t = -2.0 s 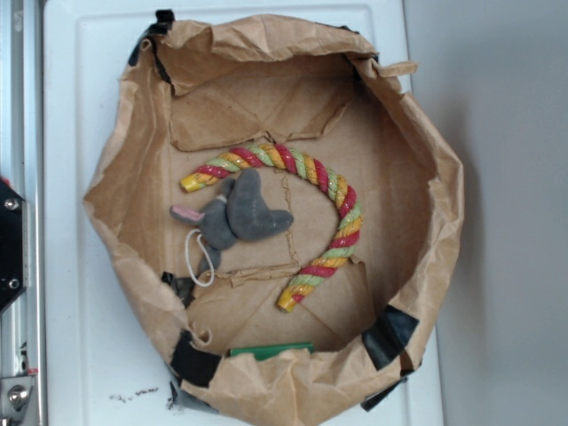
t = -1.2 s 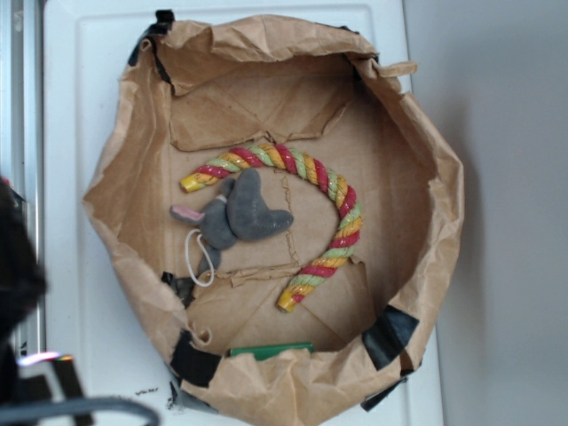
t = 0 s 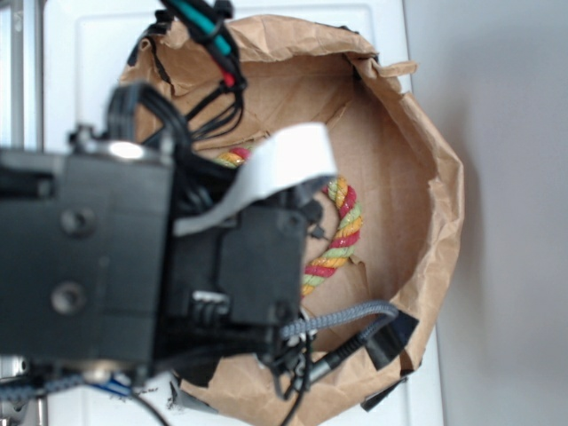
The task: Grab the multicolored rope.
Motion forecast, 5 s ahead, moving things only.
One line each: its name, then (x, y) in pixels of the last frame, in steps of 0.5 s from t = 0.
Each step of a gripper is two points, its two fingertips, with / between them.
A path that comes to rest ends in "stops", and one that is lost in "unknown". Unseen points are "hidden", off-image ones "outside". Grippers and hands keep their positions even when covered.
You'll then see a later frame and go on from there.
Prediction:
multicolored rope: (296, 208) (296, 208) (298, 207) (300, 206) (305, 200) (303, 200) (300, 201) (283, 205) (266, 209) (260, 206) (259, 205)
robot's right gripper: (223, 237)/(285, 337) (288, 248)/(341, 320) (308, 237)/(356, 301) (312, 212)/(361, 272) (327, 224)/(361, 260) (319, 220)/(362, 266) (318, 225)/(355, 264) (325, 242)/(344, 263) (292, 250)/(308, 270) (273, 231)/(288, 254) (268, 208)/(299, 252)

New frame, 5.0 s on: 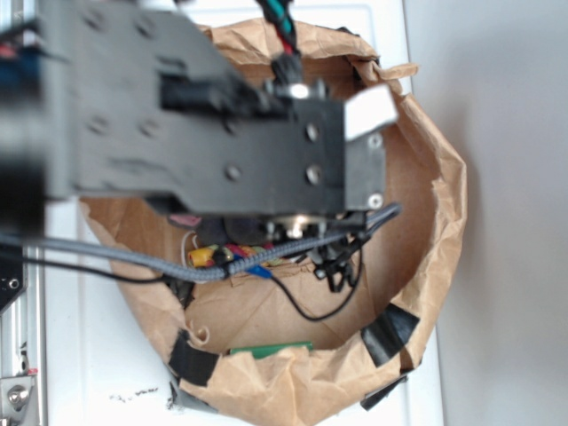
multicolored rope: (259, 205) (259, 205) (259, 205) (259, 205) (259, 205) (260, 207) (261, 209) (261, 209) (261, 209) (265, 212) (276, 217)
gray plush toy: (231, 218) (231, 218) (231, 218) (226, 220) (223, 222) (221, 225) (219, 230) (219, 230) (219, 230) hidden hidden
robot's right gripper: (268, 208)/(299, 252) (264, 210)/(312, 279) (276, 230)/(335, 285) (280, 234)/(335, 291) (278, 236)/(327, 297) (263, 238)/(310, 302) (243, 242)/(297, 314) (277, 246)/(333, 314) (297, 256)/(347, 319) (312, 257)/(360, 316) (328, 268)/(362, 310)

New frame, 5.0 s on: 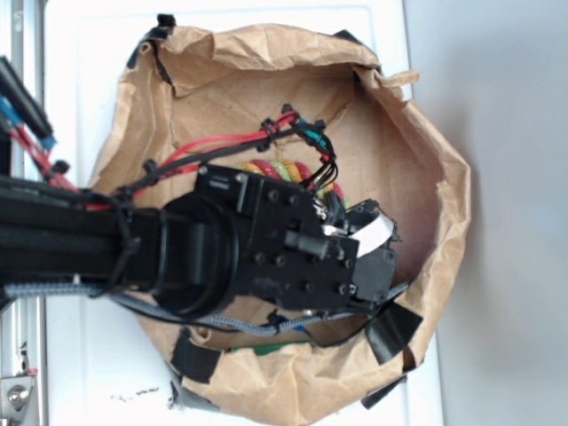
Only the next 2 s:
multicolored rope: (276, 217) (278, 214) (276, 210) (256, 214) hidden
robot's right gripper: (328, 268)/(362, 310) (333, 277)/(356, 305) (320, 276)/(343, 303) (274, 270)/(302, 305) (261, 245)/(295, 284)

